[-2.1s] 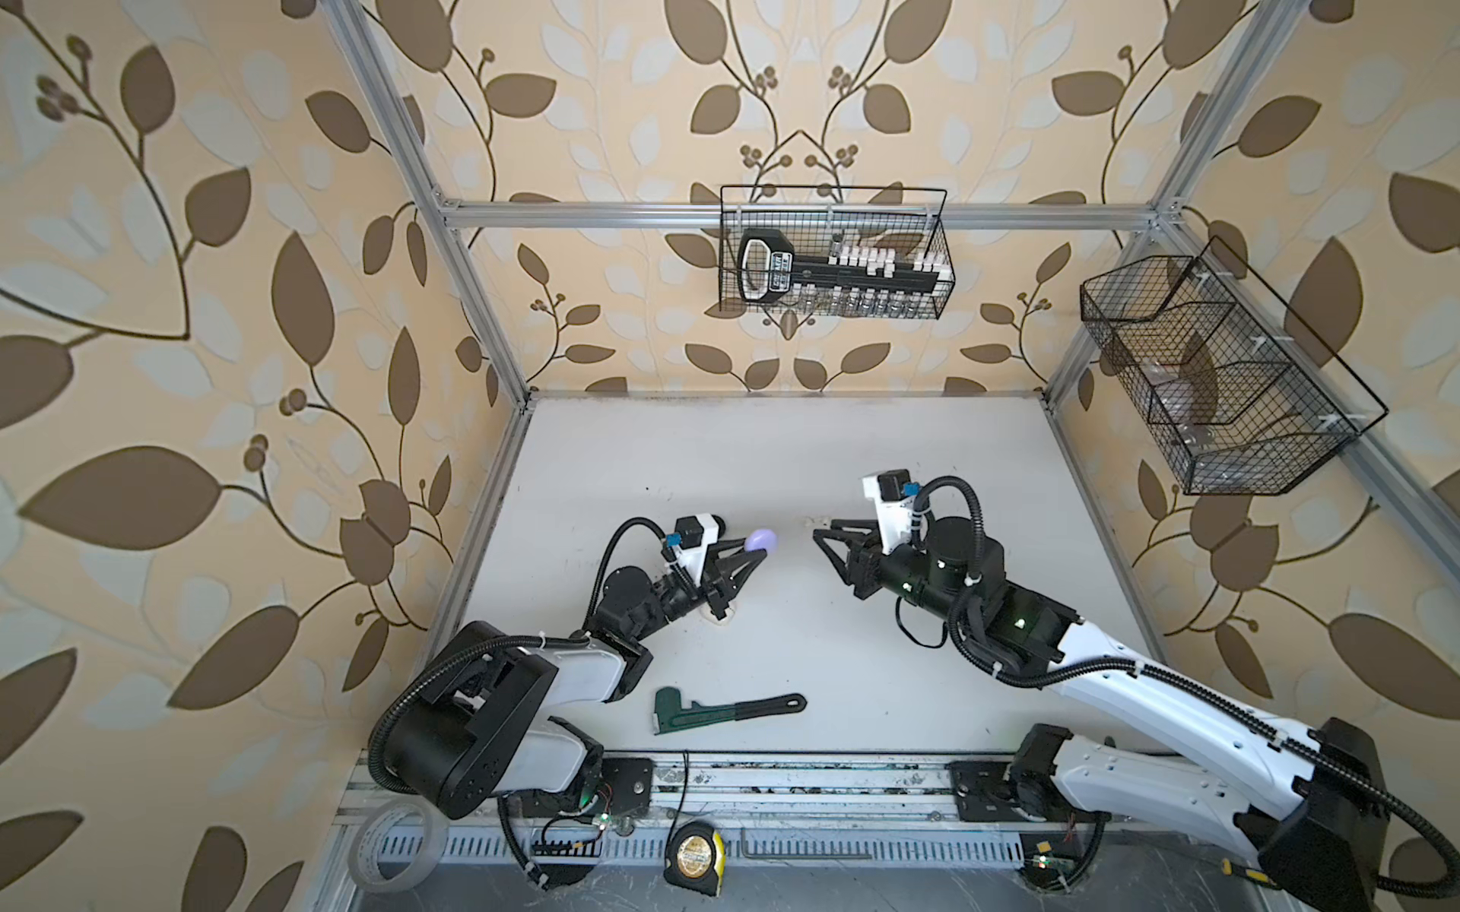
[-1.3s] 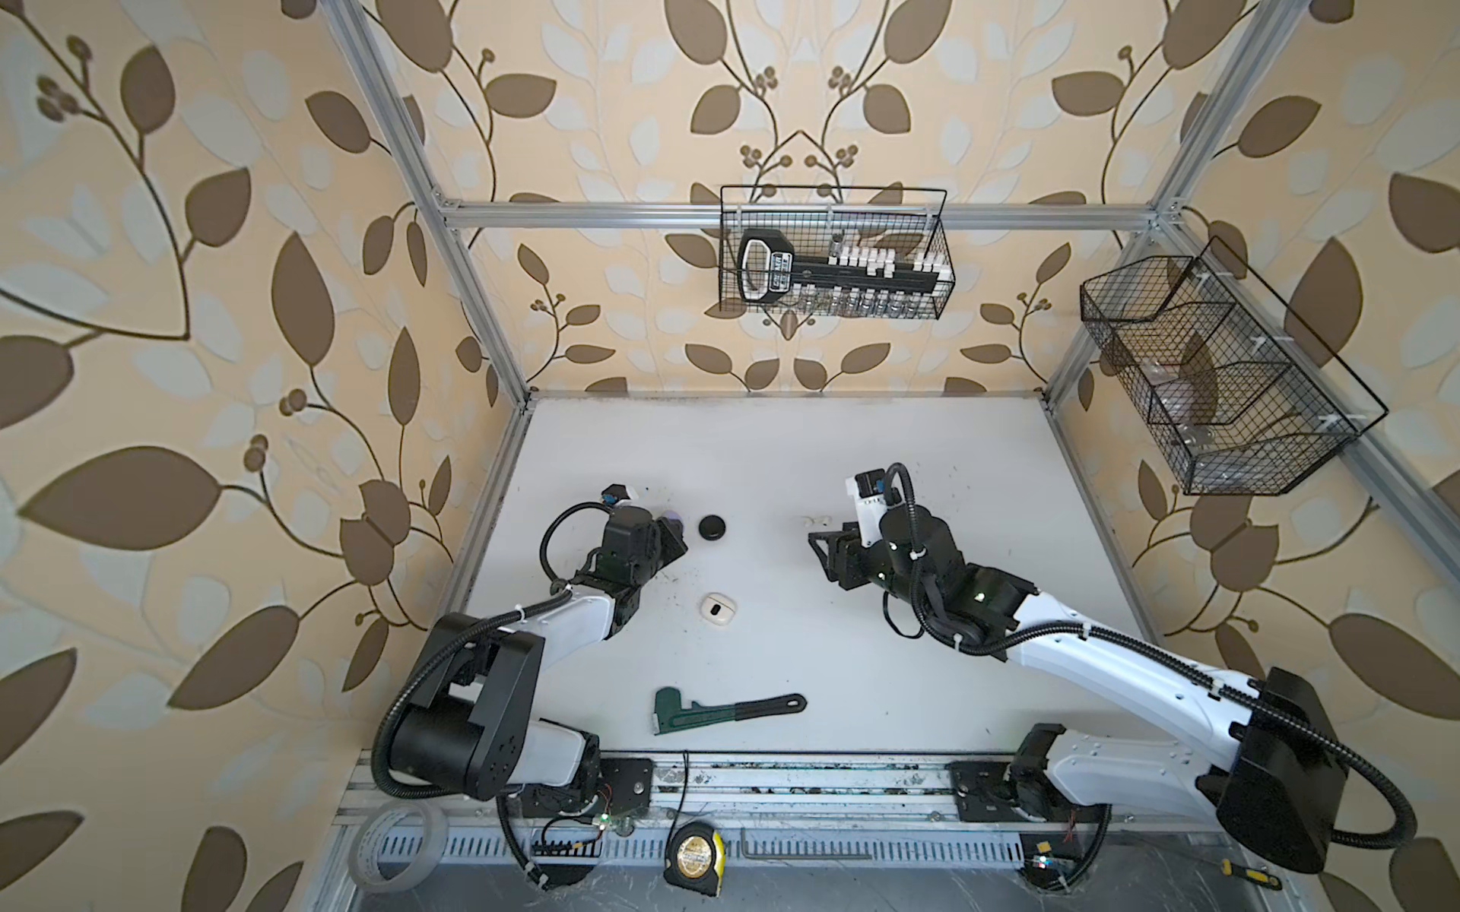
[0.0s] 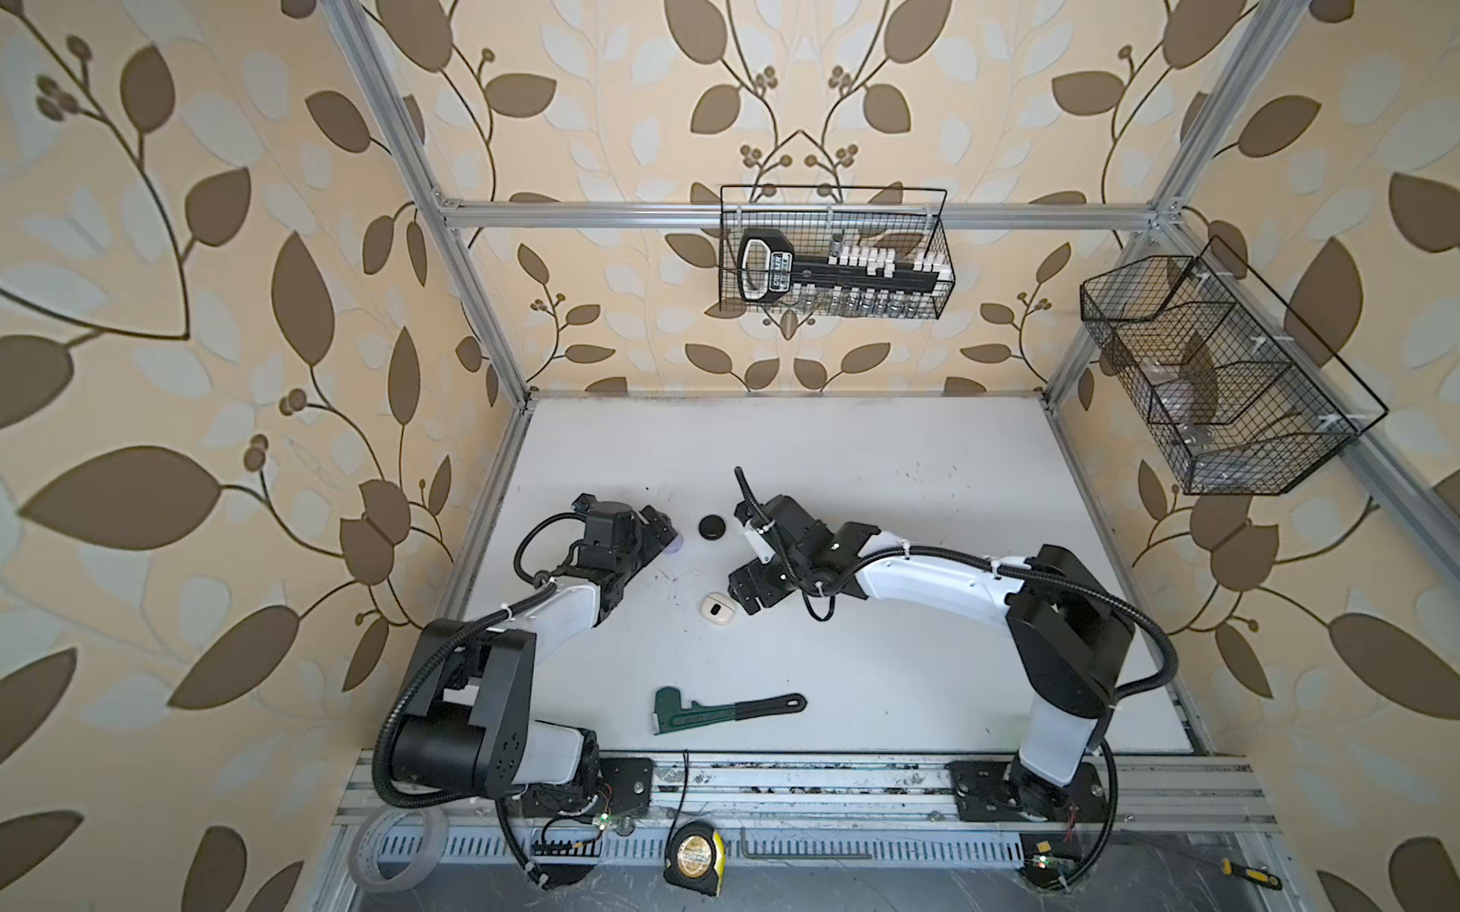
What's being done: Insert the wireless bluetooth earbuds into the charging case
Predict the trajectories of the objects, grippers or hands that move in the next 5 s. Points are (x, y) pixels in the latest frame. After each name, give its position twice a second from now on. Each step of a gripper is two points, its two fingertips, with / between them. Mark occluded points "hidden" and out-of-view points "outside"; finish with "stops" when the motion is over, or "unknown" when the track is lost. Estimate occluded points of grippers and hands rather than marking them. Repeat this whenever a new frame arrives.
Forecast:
pale pink charging case: (716, 606) hidden hidden hidden hidden hidden (796, 543) (813, 550) (839, 563) stops
robot's left gripper: (629, 554)/(666, 520) (601, 556)/(636, 517) (600, 559)/(637, 521) (600, 558)/(638, 521) (600, 558)/(638, 521) (602, 558)/(639, 521) (655, 528)/(687, 511) (731, 512)/(752, 524) (771, 534)/(783, 551) (805, 553)/(817, 571) (821, 567)/(833, 586)
robot's right gripper: (731, 592)/(773, 566) (711, 622)/(745, 592) (711, 623)/(739, 597) (708, 622)/(733, 598) (710, 620)/(731, 599) (710, 618)/(727, 601) (782, 567)/(802, 554) (804, 579)/(824, 558) (828, 572)/(849, 551) (824, 575)/(844, 553) (819, 581)/(838, 559)

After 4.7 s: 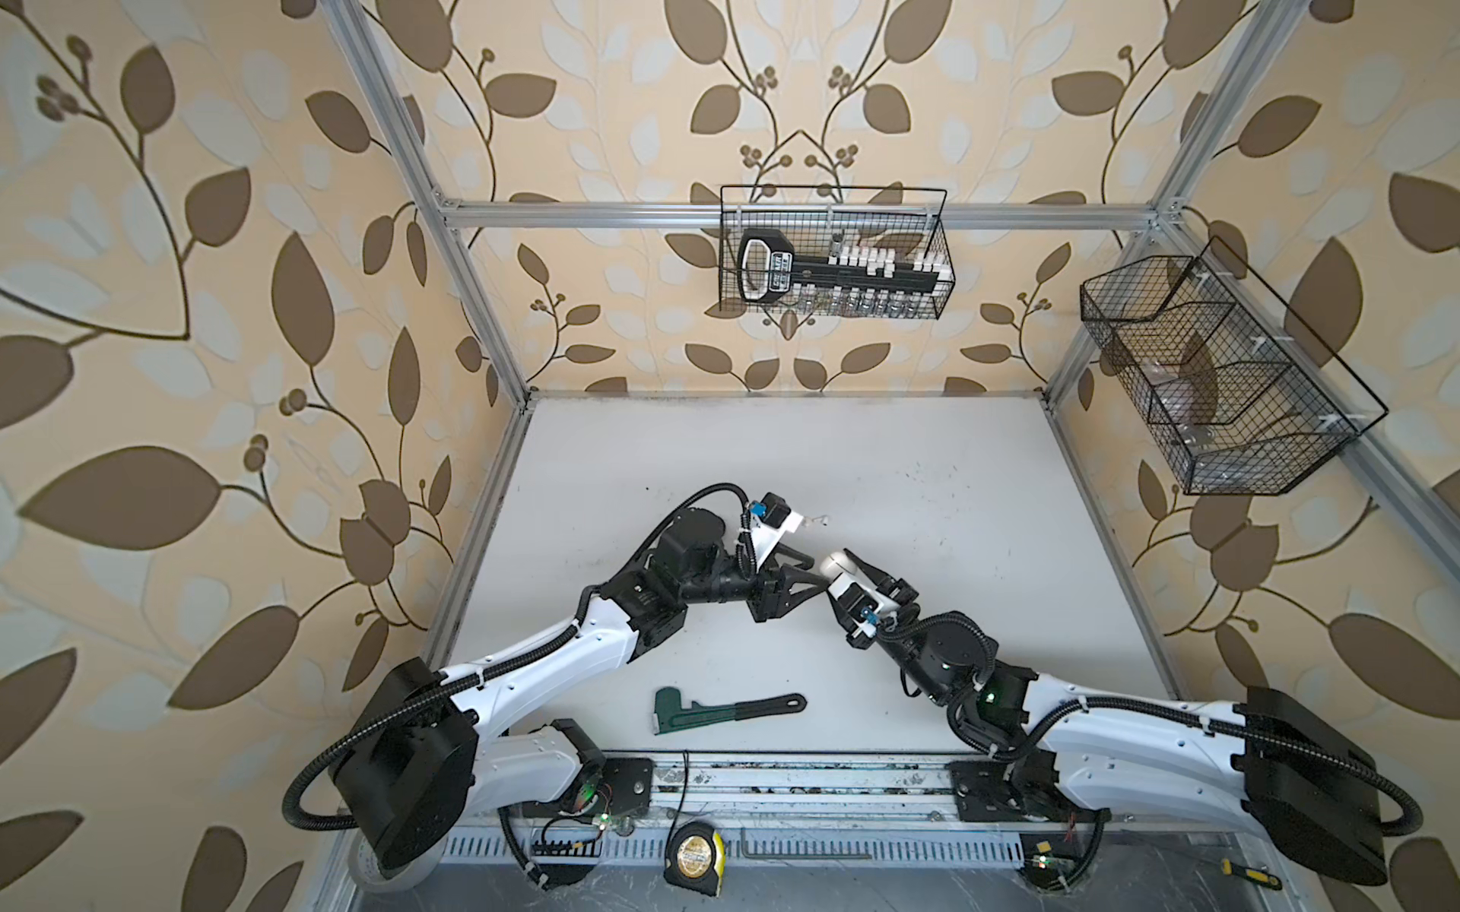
pale pink charging case: (835, 565) (830, 568) (833, 570) (834, 569) (815, 578) (805, 591) stops
robot's left gripper: (814, 564)/(827, 584) (826, 570)/(837, 588) (829, 571)/(837, 584) (835, 573)/(841, 583) (811, 570)/(818, 581) (803, 588)/(808, 602) stops
robot's right gripper: (822, 577)/(842, 555) (817, 584)/(836, 561) (819, 583)/(838, 561) (823, 584)/(842, 561) (822, 590)/(850, 557) (817, 608)/(836, 575) (810, 609)/(829, 578) (814, 604)/(831, 576) (817, 598)/(833, 572) (823, 585)/(841, 561) (828, 578)/(850, 552)

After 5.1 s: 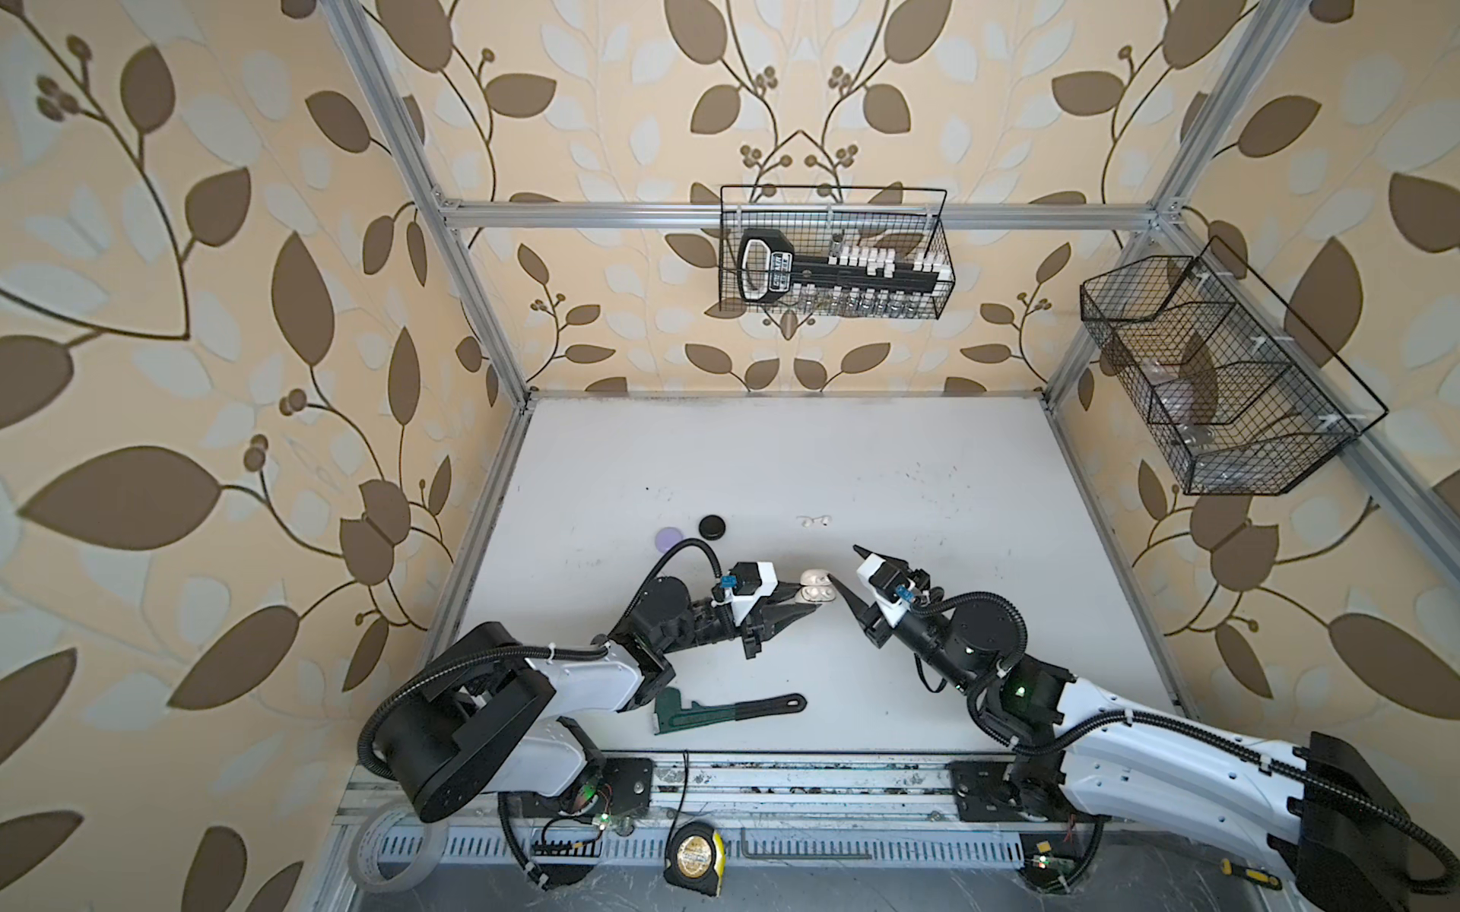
pale pink charging case: (814, 588) (813, 585) (803, 578) (789, 568) stops
robot's left gripper: (810, 592)/(814, 606) (810, 591)/(814, 604) (800, 583)/(805, 596) (780, 570)/(787, 582) stops
robot's right gripper: (830, 576)/(853, 550) (856, 552)/(892, 527) (893, 499)/(953, 503) (839, 499)/(888, 507) (815, 505)/(862, 506) (819, 513)/(865, 510) (834, 522)/(873, 519) (838, 534)/(870, 532) (841, 534)/(864, 534) (852, 527)/(870, 528) (852, 527)/(868, 528)

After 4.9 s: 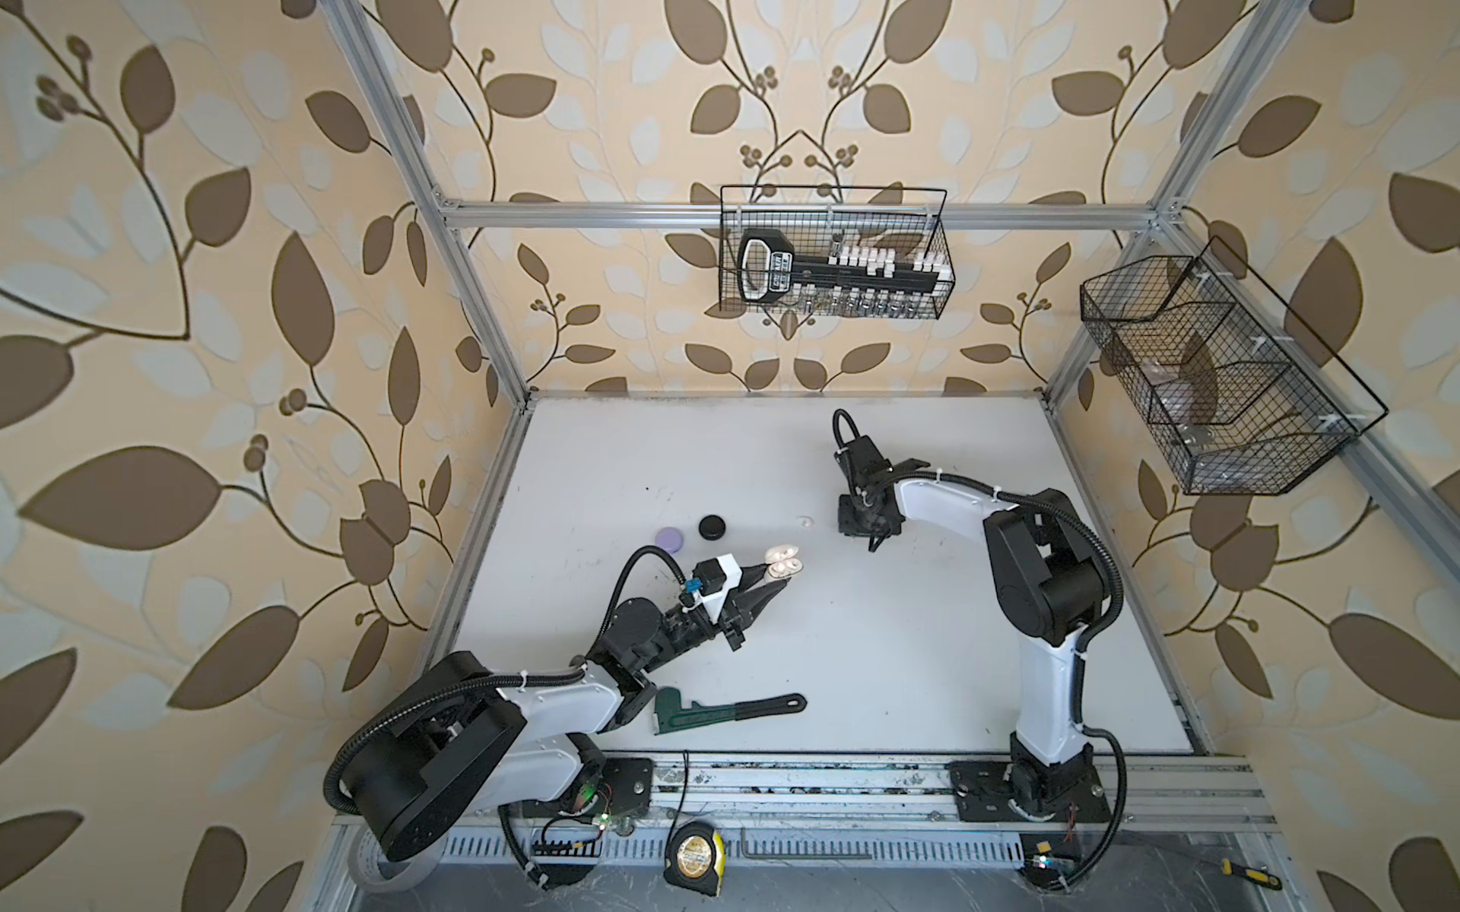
pale pink earbud: hidden hidden hidden hidden hidden hidden (824, 508) (805, 531) (792, 537) (778, 544) (775, 548)
robot's right gripper: (852, 527)/(868, 528) (852, 527)/(866, 528) (853, 527)/(862, 528) (857, 536)/(864, 536) (867, 523)/(873, 524) (870, 508)/(876, 510) (831, 508)/(837, 510) (811, 529)/(817, 530) (793, 536)/(798, 538) (783, 543)/(788, 545) (781, 546)/(786, 547)

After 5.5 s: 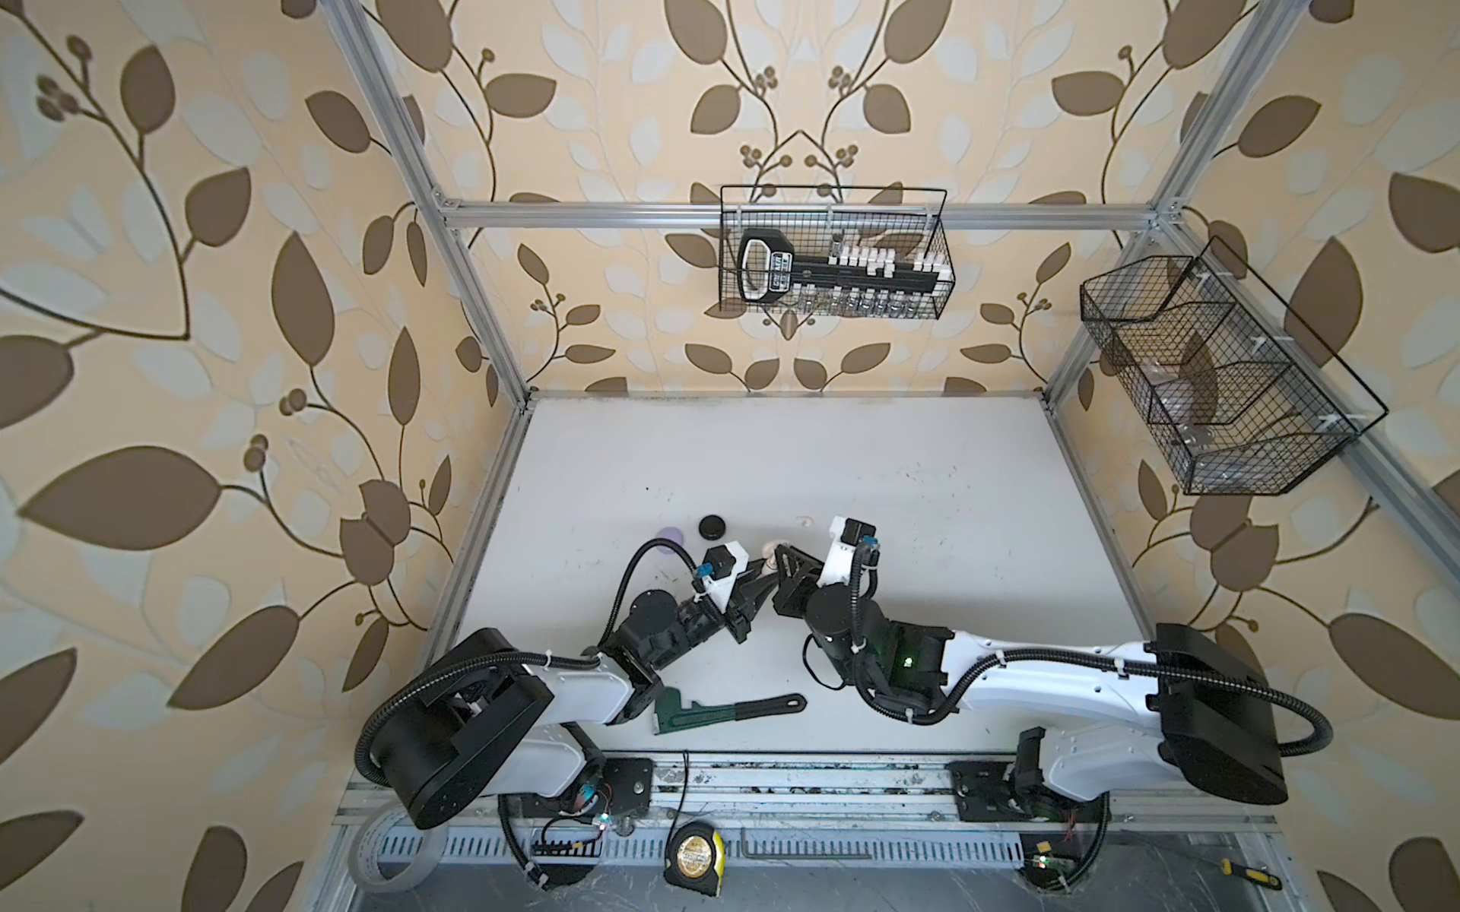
pale pink earbud: (773, 552) (770, 554) (766, 559) (771, 565) (785, 576) (789, 579) (788, 575) (786, 573) (781, 569) (774, 561) (771, 559)
robot's right gripper: (780, 550)/(786, 552) (773, 551)/(779, 552) (767, 555)/(777, 556) (781, 549)/(806, 549) (813, 532)/(832, 525) (793, 581)/(820, 562) (792, 581)/(817, 565) (793, 576)/(818, 562) (852, 531)/(881, 531) (795, 518)/(826, 518) (798, 524)/(826, 521)

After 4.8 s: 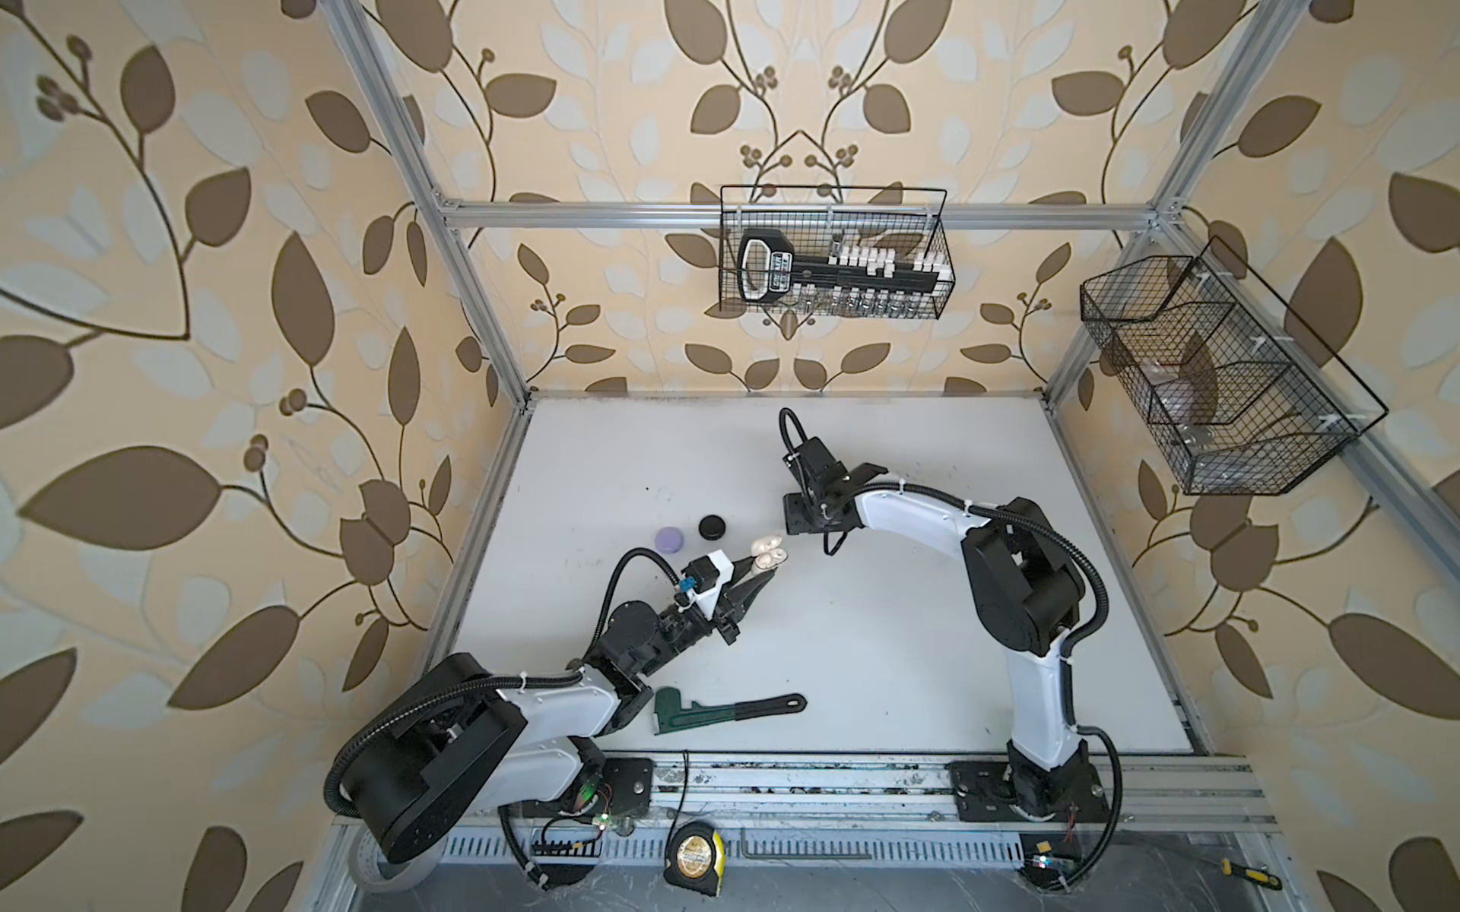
robot's right gripper: (791, 518)/(821, 516) (802, 524)/(821, 522) (808, 524)/(816, 523) (824, 542)/(831, 541) (831, 588)/(838, 586) (832, 585)/(850, 581) (848, 586)/(866, 583) (856, 576)/(875, 574) (839, 581)/(863, 579) (836, 579)/(857, 577) (840, 578)/(851, 577)

